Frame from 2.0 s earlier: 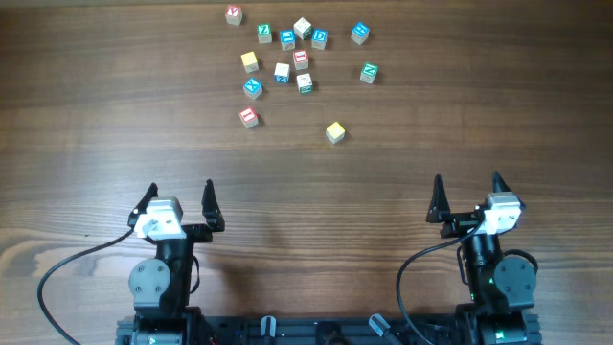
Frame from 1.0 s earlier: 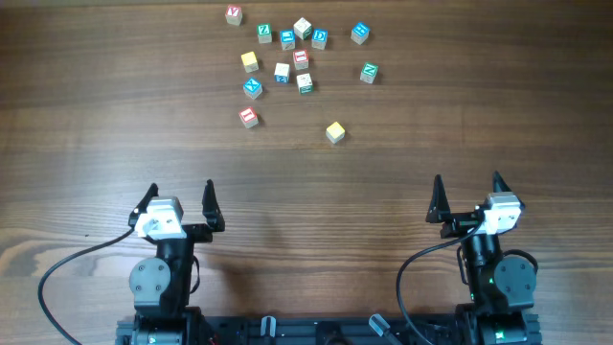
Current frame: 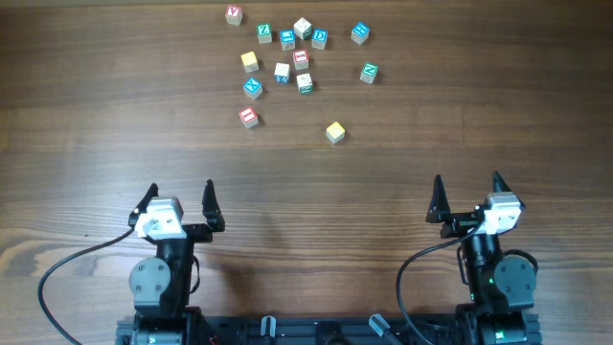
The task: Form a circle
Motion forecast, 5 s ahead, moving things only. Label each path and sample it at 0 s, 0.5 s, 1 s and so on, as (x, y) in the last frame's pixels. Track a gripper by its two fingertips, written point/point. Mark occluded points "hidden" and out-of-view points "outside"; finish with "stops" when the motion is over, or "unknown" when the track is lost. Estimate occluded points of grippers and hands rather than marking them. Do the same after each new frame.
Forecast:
robot's right gripper: (438, 176)/(491, 172) (438, 176)/(491, 172) (438, 176)/(491, 172) (438, 176)/(491, 172) (438, 176)/(491, 172) (438, 176)/(491, 172) (438, 175)/(492, 171) (431, 175)/(487, 158) (436, 79)/(501, 50) outside (364, 27)/(403, 18)

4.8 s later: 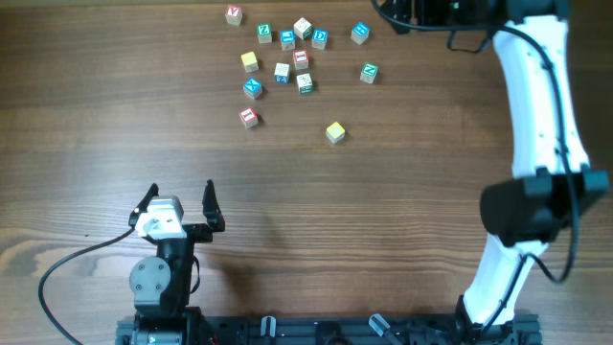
robot's right gripper: (379, 14)/(421, 6) (356, 14)/(391, 9) (325, 58)/(355, 48) (341, 115)/(371, 107) (331, 121)/(359, 108) (316, 135)/(341, 119) (323, 131)/(340, 123) (311, 136)/(346, 119) (327, 129)/(340, 123) (333, 124)/(343, 121) (328, 127)/(339, 125)

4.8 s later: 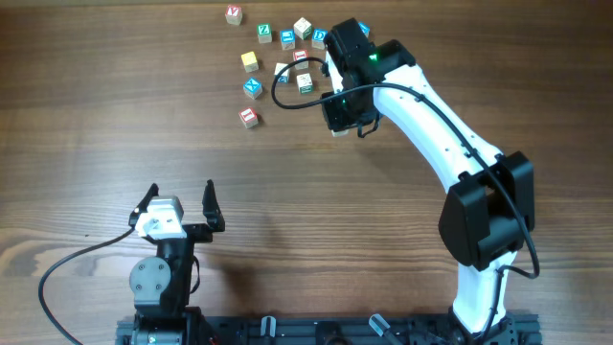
robot's right gripper: (333, 123)/(344, 121) (307, 140)/(318, 137) (292, 147)/(302, 144) (292, 152)/(302, 150) (292, 154)/(302, 152) (293, 155)/(303, 153) (293, 155)/(303, 153) (294, 155)/(306, 152) (295, 151)/(308, 149) (298, 151)/(311, 149) (292, 151)/(316, 147)

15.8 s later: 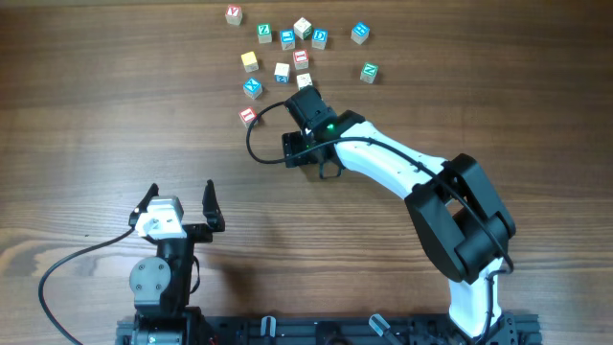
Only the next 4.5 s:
robot's right gripper: (290, 153)/(320, 148) (295, 152)/(316, 149) (297, 150)/(311, 148) (287, 150)/(319, 145) (270, 59)/(305, 48) (286, 50)/(320, 39) (290, 83)/(315, 74) (293, 80)/(312, 73) (297, 79)/(315, 73) (299, 79)/(312, 75)

